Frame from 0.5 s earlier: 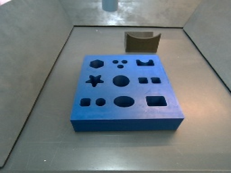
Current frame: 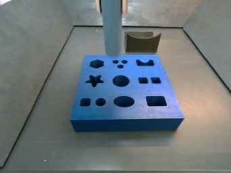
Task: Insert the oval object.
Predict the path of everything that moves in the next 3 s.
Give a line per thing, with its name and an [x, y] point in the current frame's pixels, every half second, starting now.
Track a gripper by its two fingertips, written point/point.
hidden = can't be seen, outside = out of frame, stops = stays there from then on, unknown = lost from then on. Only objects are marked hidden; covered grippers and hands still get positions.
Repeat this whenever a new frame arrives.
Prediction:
gray-blue oval peg: [112, 26] [113, 51] [113, 76] [111, 81] [114, 83] [123, 89] [125, 94]
robot gripper: [100, 14]/[123, 14] [101, 43]/[124, 45] [102, 72]/[124, 75] [103, 75]/[119, 84] [111, 76]/[117, 88] [123, 83]/[125, 95] [126, 89]/[127, 101]

